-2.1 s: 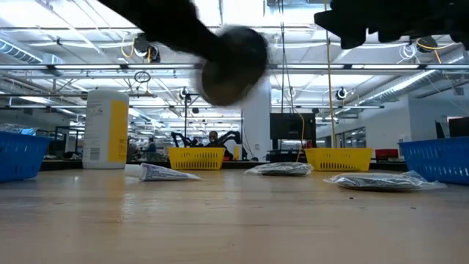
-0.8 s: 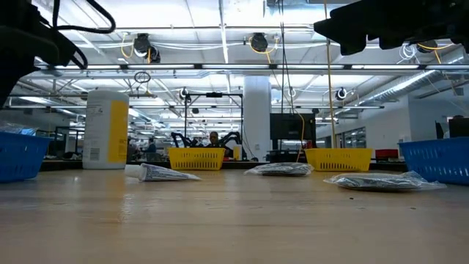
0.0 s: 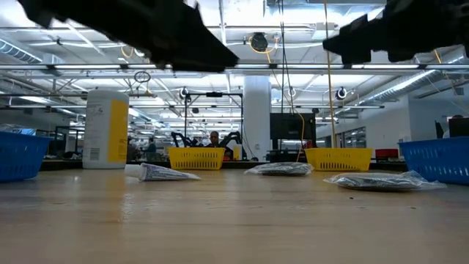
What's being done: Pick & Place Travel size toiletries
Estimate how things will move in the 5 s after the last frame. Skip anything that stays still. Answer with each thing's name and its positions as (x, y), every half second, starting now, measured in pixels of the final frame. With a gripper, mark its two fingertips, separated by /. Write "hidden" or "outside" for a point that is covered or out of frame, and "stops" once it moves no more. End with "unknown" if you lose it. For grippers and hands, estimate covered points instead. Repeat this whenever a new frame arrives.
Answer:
black round item in plastic wrap: (383, 181) (383, 181) (386, 180) (382, 178) (367, 166) (345, 149) (324, 132) (306, 147) (79, 43) (20, 98) hidden
robot's left gripper: (224, 64)/(234, 58) (250, 118)/(262, 114) (251, 116)/(263, 112) (251, 116)/(263, 112) (253, 120)/(267, 109) (284, 120)/(297, 98) (308, 124)/(319, 107) (300, 132)/(302, 130) (99, 39)/(99, 36) outside outside
robot's right gripper: (344, 38)/(327, 45) (339, 126)/(329, 131) (356, 164)/(342, 165) (351, 171)/(345, 171) (315, 123)/(315, 123) (307, 98)/(307, 98) (310, 100)/(310, 100) (330, 27)/(317, 33) (357, 23)/(345, 30) (358, 16)/(347, 24) (357, 17)/(346, 24)

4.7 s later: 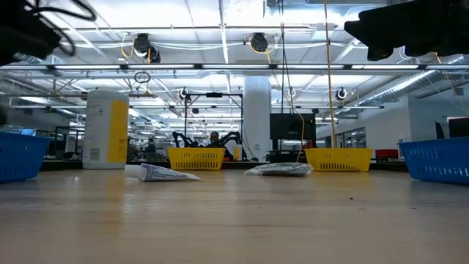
small white toothpaste tube: (160, 173) (160, 173) (160, 173) (160, 173) (160, 173) (160, 173) (160, 173) (162, 173) (165, 174) (182, 168) (229, 151)
robot's left gripper: outside outside outside outside outside outside (58, 103)/(59, 103) (210, 61)/(208, 55) (149, 154)/(149, 159) (184, 172)/(185, 174) (239, 143)/(240, 142)
robot's right gripper: (357, 16)/(346, 24) (357, 17)/(346, 24) (357, 18)/(346, 26) (357, 18)/(346, 26) (353, 23)/(344, 31) (353, 25)/(344, 32) (353, 26)/(344, 33) (353, 29)/(344, 35) (353, 30)/(344, 36) (365, 41)/(350, 48) (310, 90)/(293, 95)

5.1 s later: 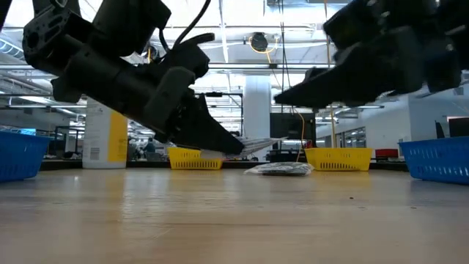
small white toothpaste tube: (241, 147) (242, 145) (254, 137) (306, 102) (359, 68) (434, 79) hidden hidden hidden hidden hidden
robot's left gripper: (237, 146)/(239, 145) (237, 146)/(239, 145) (239, 143)/(241, 141) (237, 142)/(243, 138) (192, 135)/(200, 135) (197, 140)/(202, 142) (206, 133)/(211, 136) (208, 136)/(214, 138) (208, 139)/(213, 140) (212, 134)/(218, 134) (208, 139)/(213, 138)
robot's right gripper: (294, 97)/(281, 101) (269, 138)/(265, 138) (272, 143)/(267, 145) (275, 152)/(273, 152) (330, 102)/(324, 104) (468, 43)/(464, 49) outside outside (378, 70)/(370, 88) (325, 114)/(328, 122) (314, 151)/(322, 155)

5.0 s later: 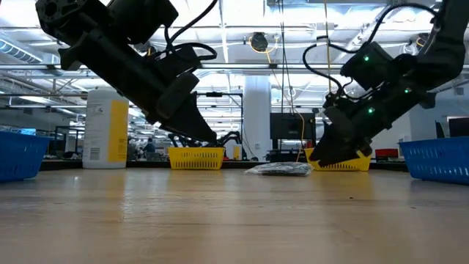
black round item in plastic wrap: (281, 169) (274, 169) (264, 166) (254, 158) (252, 158) (256, 152) (253, 144) (225, 130) (126, 108) (21, 101) (7, 115)
robot's left gripper: (208, 139)/(213, 138) (208, 138)/(214, 137) (212, 136)/(219, 133) (224, 140)/(233, 128) (225, 112)/(234, 105) (250, 127)/(248, 102) (248, 135)/(248, 123) (244, 125)/(244, 124) (148, 99)/(147, 97) outside/(1, 99) outside
robot's right gripper: (314, 151)/(322, 155) (304, 162)/(308, 165) (296, 158)/(296, 158) (282, 132)/(281, 132) (286, 137)/(286, 137) (278, 122)/(278, 122) (273, 108)/(273, 108) (275, 88)/(275, 82) (283, 74)/(284, 68) stops

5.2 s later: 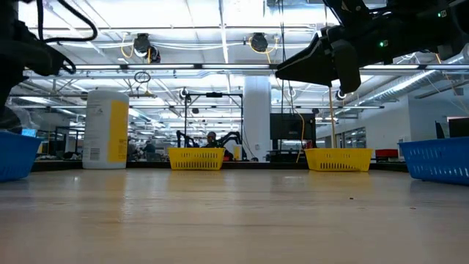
black round item in plastic wrap: (7, 122) (6, 132) (5, 133) hidden hidden hidden hidden hidden hidden hidden hidden
robot's left gripper: outside outside outside outside (34, 104)/(40, 97) outside (129, 38)/(128, 26) (176, 79)/(182, 76) (192, 97)/(197, 95) (194, 96)/(198, 93) (192, 90)/(194, 87)
robot's right gripper: (282, 74)/(284, 69) (282, 74)/(284, 69) (282, 75)/(284, 69) (282, 75)/(284, 69) (282, 75)/(284, 69) (282, 75)/(284, 69) (286, 84)/(286, 77) (341, 77)/(329, 81) (386, 33)/(374, 43) (389, 65)/(376, 74) (382, 68)/(381, 69)

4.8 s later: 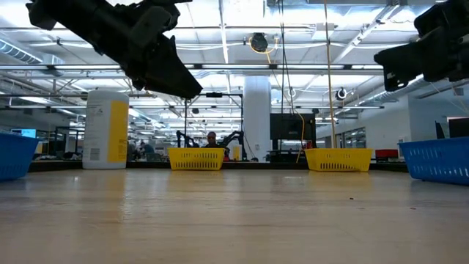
robot's left gripper: (197, 94)/(201, 90) (168, 77)/(168, 77) (131, 49)/(130, 49) (117, 72)/(116, 71) (111, 77)/(111, 77) (112, 82)/(112, 82) (109, 61)/(108, 60) (112, 63)/(111, 63) stops
robot's right gripper: (383, 67)/(380, 69) (382, 68)/(381, 68) (381, 66)/(381, 66) (381, 66)/(381, 66) (381, 65)/(381, 65) (381, 65)/(381, 65) (381, 65)/(381, 65) (381, 65)/(381, 65) (381, 65)/(381, 65) (381, 67)/(380, 67) (373, 77)/(373, 77)

